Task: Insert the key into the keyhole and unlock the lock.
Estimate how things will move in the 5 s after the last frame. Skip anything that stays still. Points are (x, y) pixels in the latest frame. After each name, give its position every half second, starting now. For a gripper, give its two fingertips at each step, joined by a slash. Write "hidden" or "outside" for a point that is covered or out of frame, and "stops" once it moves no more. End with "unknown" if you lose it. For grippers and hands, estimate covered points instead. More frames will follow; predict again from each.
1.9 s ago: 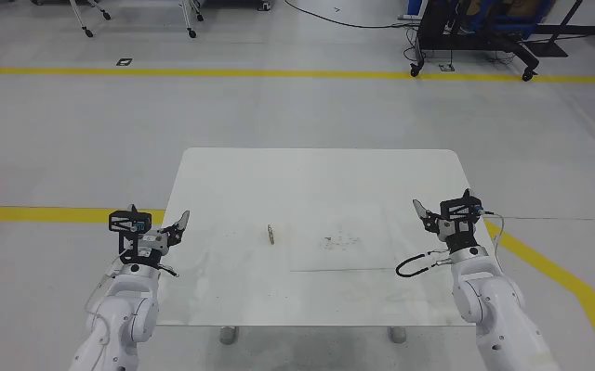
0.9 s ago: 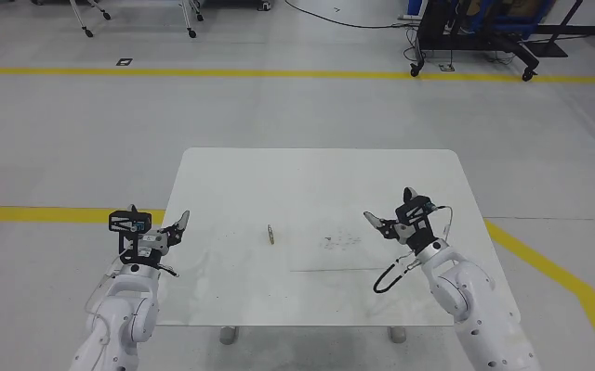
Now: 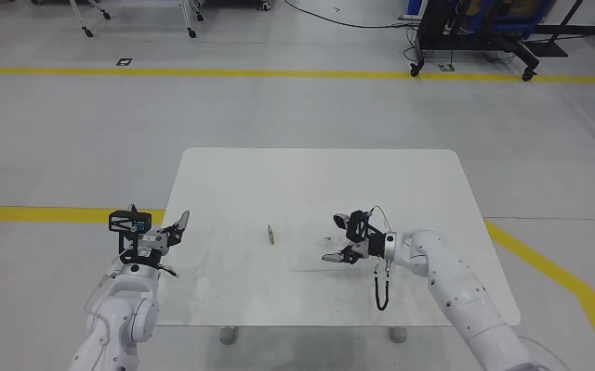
small silver key: (328, 238) (328, 238) (328, 238) (328, 226) (336, 208) (336, 207) (331, 201) (326, 195) (321, 192) (316, 198) (311, 205)
robot's left gripper: (136, 206)/(196, 214) (136, 206)/(196, 214) (136, 206)/(196, 214) (136, 206)/(196, 214) (136, 206)/(196, 214) (150, 198)/(203, 200) (227, 191)/(238, 183) (265, 192)/(242, 198) (302, 208)/(294, 215) (307, 205)/(307, 210) (310, 209)/(310, 211)
robot's right gripper: (323, 262)/(335, 218) (324, 247)/(328, 229) (325, 238)/(325, 238) (325, 224)/(325, 224) (335, 207)/(335, 206) (339, 203)/(339, 203) (355, 195)/(355, 195) (326, 194)/(326, 194) (328, 186)/(328, 186) (322, 194)/(322, 194) (314, 202)/(314, 202)

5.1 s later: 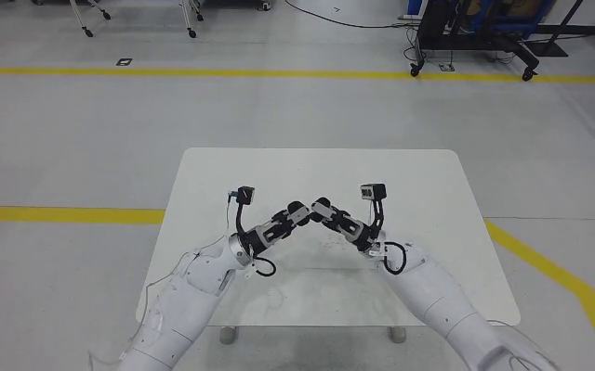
small silver key: (311, 207) (308, 206) (306, 202) (304, 204) (308, 228) (309, 237) (313, 238) (323, 233) (353, 211) stops
robot's left gripper: (309, 208)/(310, 210) (309, 207)/(309, 207) (294, 189)/(294, 189) (304, 200)/(304, 200) (309, 227)/(309, 227) (309, 235)/(309, 235) (313, 239)/(314, 240) (302, 217)/(306, 224) (284, 206)/(294, 224) (247, 224)/(277, 259) (263, 237)/(289, 256)
robot's right gripper: (312, 204)/(312, 204) (313, 206)/(313, 206) (331, 207)/(313, 203) (327, 218)/(310, 213) (321, 244)/(315, 234) (313, 247)/(311, 242) (314, 242)/(313, 240) (322, 233)/(322, 233) (356, 212)/(356, 212) stops

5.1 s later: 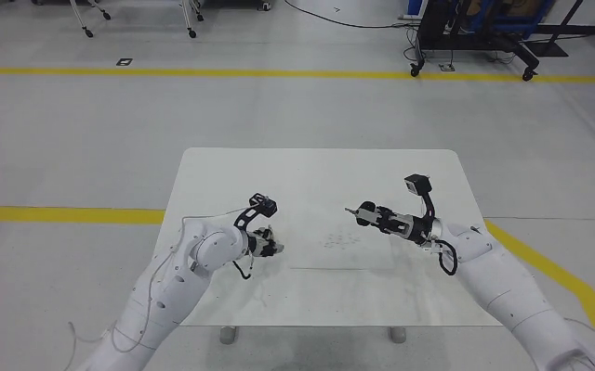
robot's left gripper: (268, 238)/(287, 251) (263, 230)/(284, 241) (259, 227)/(288, 242) (265, 227)/(290, 239) (273, 227)/(290, 236) (270, 227)/(284, 233) (279, 230)/(280, 230) (277, 228)/(284, 232) (279, 229)/(285, 233) (281, 230)/(285, 233) (278, 232)/(288, 238)

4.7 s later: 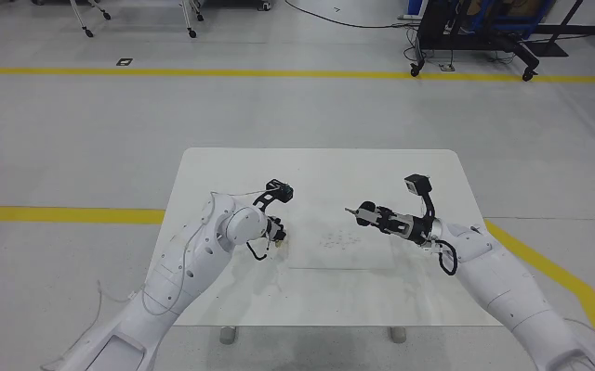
small silver key: (353, 211) (353, 211) (353, 211) (340, 206) (326, 197) (327, 181) (318, 177) (308, 184) (312, 178) (316, 192) (326, 193)
brass padlock: (279, 238) (278, 239) (283, 230) (291, 213) (297, 198) (302, 201) (312, 205) (297, 210) (297, 205) (306, 198) (307, 198)
robot's left gripper: (279, 229)/(288, 235) (281, 233)/(287, 237) (284, 229)/(284, 230) (282, 208)/(282, 209) (296, 196)/(296, 196) (299, 198)/(299, 198) (311, 204)/(311, 203) (305, 197)/(305, 197) (302, 194)/(302, 194) (310, 190)/(310, 190) (311, 189)/(311, 188)
robot's right gripper: (356, 212)/(356, 212) (356, 212)/(356, 212) (356, 212)/(356, 212) (356, 212)/(356, 212) (328, 196)/(328, 196) (329, 183)/(329, 183) (323, 176)/(323, 176) (312, 184)/(312, 184) (317, 179)/(317, 179) (319, 192)/(319, 192) (329, 193)/(329, 193)

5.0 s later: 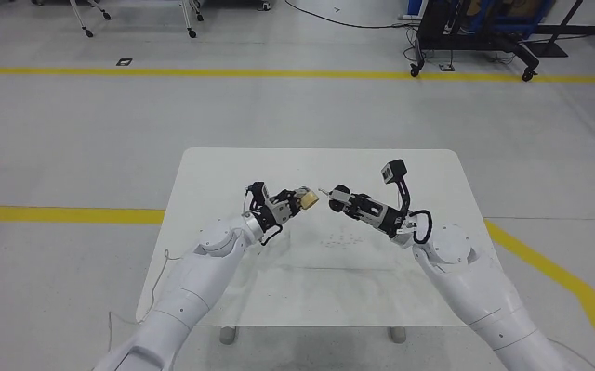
small silver key: (326, 193) (326, 198) (325, 202) (325, 206) (327, 208) (330, 206) (331, 205) (329, 206) (326, 207) (328, 197) (326, 195)
robot's right gripper: (329, 193)/(329, 193) (323, 209)/(323, 210) (328, 206)/(328, 206) (329, 206)/(329, 206) (330, 206)/(330, 206) (332, 204)/(333, 204) (334, 201)/(335, 202) (331, 203)/(331, 204) (331, 202)/(331, 202) (335, 191)/(335, 191) (328, 191)/(328, 191)

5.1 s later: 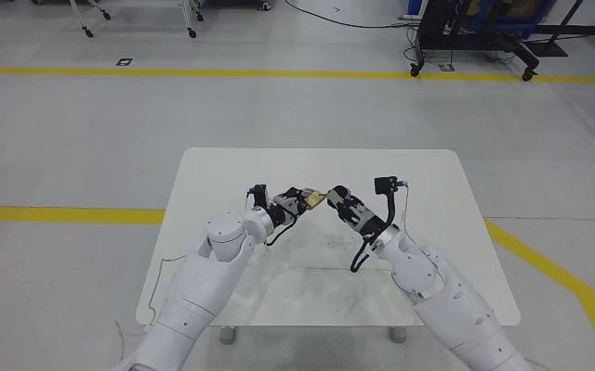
robot's left gripper: (315, 190)/(315, 190) (314, 189)/(314, 188) (310, 185)/(310, 184) (311, 185)/(311, 184) (314, 186)/(314, 185) (317, 185)/(317, 184) (316, 185)/(316, 185) (311, 178)/(311, 177) (315, 178)/(315, 177) (318, 178)/(318, 178) (321, 179)/(321, 179)
robot's right gripper: (328, 191)/(328, 191) (326, 197)/(327, 197) (333, 194)/(333, 194) (324, 202)/(324, 202) (325, 201)/(325, 201) (324, 202)/(324, 202) (322, 196)/(326, 203) (327, 189)/(334, 211) (332, 186)/(325, 209) (326, 194)/(326, 194) (325, 194)/(325, 195)

